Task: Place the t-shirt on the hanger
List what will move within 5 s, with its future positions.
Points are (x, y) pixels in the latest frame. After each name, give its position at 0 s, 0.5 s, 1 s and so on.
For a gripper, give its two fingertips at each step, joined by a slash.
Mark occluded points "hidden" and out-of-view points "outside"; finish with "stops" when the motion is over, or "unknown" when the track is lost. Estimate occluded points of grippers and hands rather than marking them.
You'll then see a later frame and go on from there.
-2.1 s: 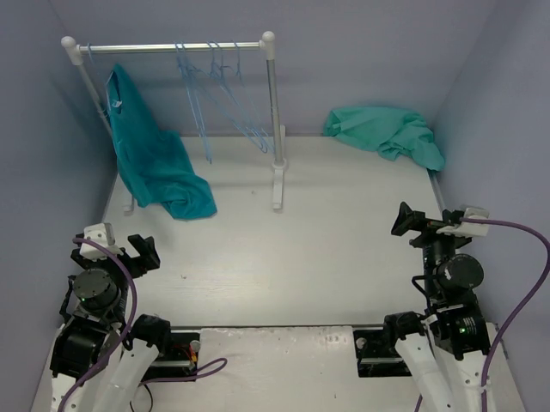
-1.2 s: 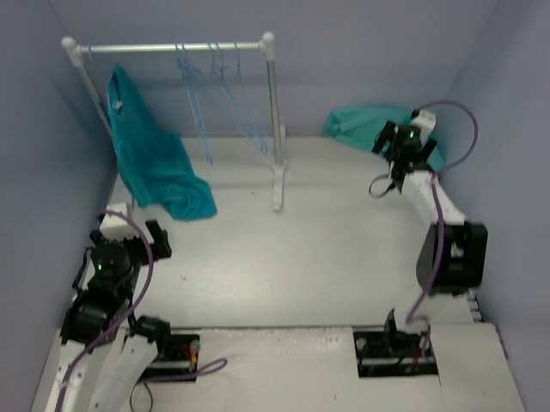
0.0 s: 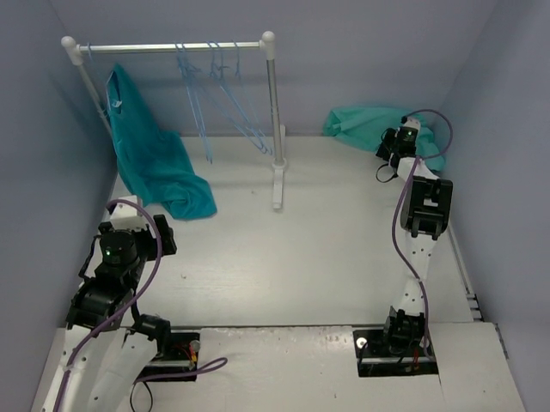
mint green t-shirt: (385, 133) (388, 129) (364, 137) (336, 168) (309, 199) (284, 225) (276, 236) (275, 237) stops
robot's left gripper: (139, 232)/(169, 228) (139, 232)/(169, 228) (129, 220)/(161, 217) (126, 216)/(159, 215) (124, 207)/(157, 207) (137, 234)/(167, 234) (156, 248)/(184, 243) (175, 262)/(200, 256) (192, 269)/(218, 267) (202, 275)/(226, 275) (218, 273)/(242, 273)
robot's right gripper: (380, 152)/(388, 155) (392, 133)/(392, 133) (415, 43)/(415, 43) (338, 150)/(338, 150) (296, 128)/(296, 128) (220, 266)/(220, 266) (235, 262)/(251, 248) (259, 275)/(278, 266) (265, 279)/(271, 277) (280, 249)/(280, 249) (284, 242)/(284, 242)

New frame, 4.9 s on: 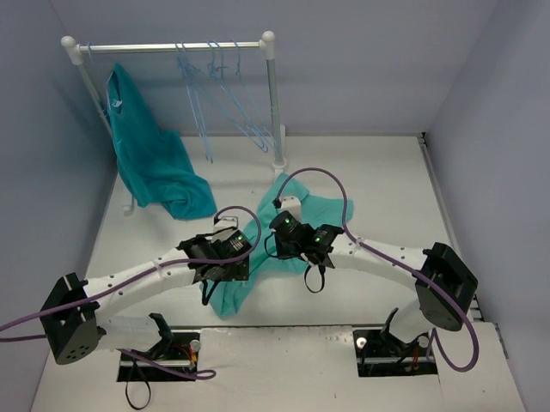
mint green t-shirt: (271, 242) (281, 235) (284, 232) (284, 221) (284, 221) (284, 221) (284, 220) (288, 219) (290, 218) (271, 209) (275, 226)
robot's left gripper: (215, 272)/(239, 273) (224, 274)/(247, 274) (246, 278)/(246, 278) (229, 219)/(230, 219) (229, 244)/(249, 249) (227, 258)/(244, 262) (221, 265)/(236, 266) (214, 269)/(228, 270) (215, 263)/(215, 263) (211, 172)/(211, 172) (213, 228)/(213, 228)
robot's right gripper: (281, 247)/(281, 247) (285, 226)/(285, 226) (287, 226)/(287, 226) (289, 227)/(289, 227) (287, 228)/(287, 228) (291, 230)/(291, 230) (292, 230)/(292, 230) (295, 225)/(295, 225) (296, 223)/(296, 223) (297, 170)/(297, 170) (310, 221)/(310, 221)

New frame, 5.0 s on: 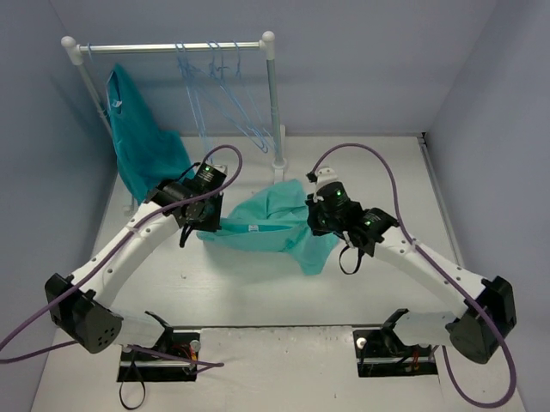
light blue wire hanger: (247, 103) (247, 103) (247, 103) (247, 103) (247, 103) (244, 100) (246, 95) (263, 107) (297, 135) (307, 183) (290, 210)
robot's left gripper: (213, 228)/(213, 228) (228, 223)/(228, 223) (225, 226)/(225, 226) (223, 226)/(223, 226) (223, 228)/(223, 228) (223, 229)/(223, 229) (223, 230)/(223, 230) (223, 231)/(223, 231) (223, 232)/(223, 232) (224, 219)/(224, 219) (218, 212)/(218, 212)
robot's right gripper: (310, 221)/(310, 221) (306, 226)/(307, 226) (292, 175)/(301, 171) (268, 124)/(276, 120) (258, 119)/(264, 115) (259, 126)/(261, 125) (261, 123)/(261, 123) (277, 122)/(277, 122) (313, 161)/(313, 161) (335, 216)/(335, 216) (323, 239)/(323, 239)

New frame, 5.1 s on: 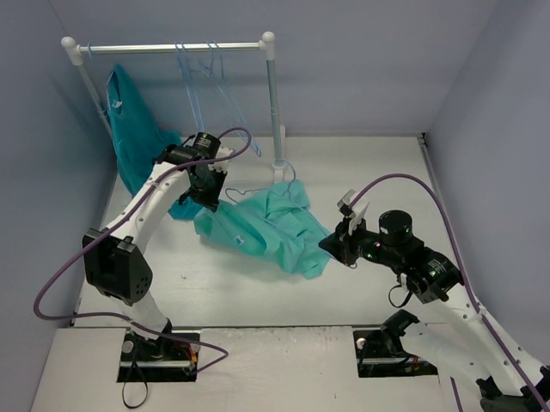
mint green t-shirt: (269, 227) (263, 229) (262, 229) (255, 228) (251, 227) (237, 218) (221, 207) (207, 195) (208, 190) (206, 182) (211, 179)
light blue wire hanger: (286, 214) (270, 228) (269, 224) (258, 216) (254, 211) (250, 193) (251, 178) (253, 168) (247, 165) (236, 157) (232, 159)
robot's left gripper: (214, 209)/(214, 209) (209, 206)/(209, 206) (204, 209)/(204, 209) (206, 196)/(206, 196) (201, 190)/(201, 190) (205, 178)/(205, 178) (219, 160)/(219, 160) (186, 133)/(186, 133) (199, 134)/(199, 134) (231, 147)/(231, 147) (246, 157)/(246, 157)
robot's right gripper: (319, 242)/(319, 242) (306, 254)/(306, 254) (307, 245)/(307, 245) (292, 241)/(292, 241) (290, 242)/(290, 242) (287, 228)/(287, 228) (288, 213)/(288, 213) (294, 207)/(294, 207) (283, 208)/(283, 208) (272, 202)/(272, 202) (272, 203)/(272, 203)

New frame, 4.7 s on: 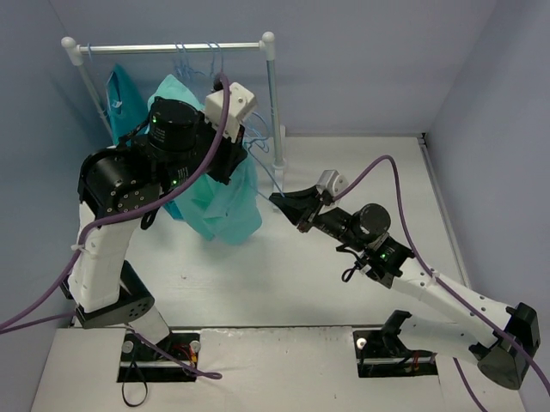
mint green t-shirt: (207, 167) (214, 190) (214, 201) (212, 210) (212, 220) (215, 222) (219, 217) (217, 211) (216, 209) (215, 208) (212, 214)
light blue wire hanger: (230, 147) (234, 170) (233, 184) (234, 193) (232, 197) (227, 193) (230, 184) (230, 176) (228, 172) (226, 174) (224, 181)
robot's left gripper: (245, 152)/(245, 152) (228, 152)/(228, 152) (211, 144)/(211, 144) (224, 165)/(224, 165) (200, 163)/(200, 163) (231, 173)/(231, 173) (228, 168)/(228, 168) (235, 161)/(235, 162) (212, 141)/(228, 156) (186, 141)/(202, 156) (199, 150)/(208, 163)
robot's right gripper: (271, 196)/(271, 196) (273, 212)/(273, 212) (273, 225)/(273, 225) (277, 229)/(277, 229) (279, 227)/(279, 227) (270, 220)/(270, 220) (275, 209)/(275, 209) (274, 202)/(274, 202) (271, 195)/(271, 195) (269, 198)/(269, 198) (268, 203)/(268, 203)

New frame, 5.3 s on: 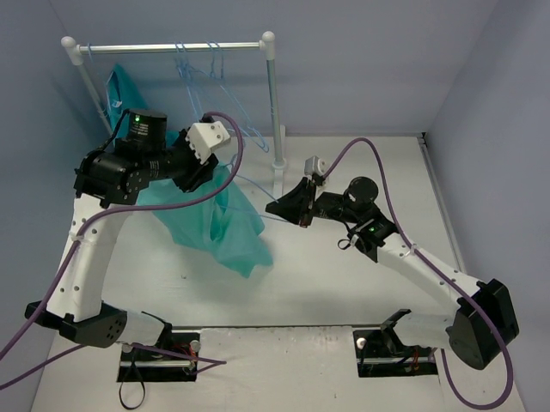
mint green t-shirt: (208, 215) (205, 222) (207, 221) (213, 219) (215, 219) (213, 219) (212, 225) (219, 235) (224, 233) (232, 228) (239, 225)
light blue wire hanger: (222, 186) (222, 190) (222, 182) (224, 176) (232, 178) (235, 178) (232, 186) (230, 207) (230, 212) (233, 212) (239, 209)
robot's left gripper: (208, 167)/(212, 175) (209, 184)/(209, 184) (203, 178)/(203, 178) (215, 172)/(215, 172) (224, 180)/(224, 180) (226, 182)/(226, 182) (220, 187)/(220, 187) (215, 208)/(215, 208) (215, 213)/(215, 213) stops
robot's right gripper: (267, 208)/(267, 208) (269, 207)/(271, 200) (286, 184)/(308, 173) (253, 212)/(272, 209) (247, 214)/(257, 213) (236, 226)/(244, 225) (249, 226)/(249, 226) (291, 204)/(291, 204) (301, 192)/(301, 192) (310, 183)/(310, 183) (315, 178)/(315, 178)

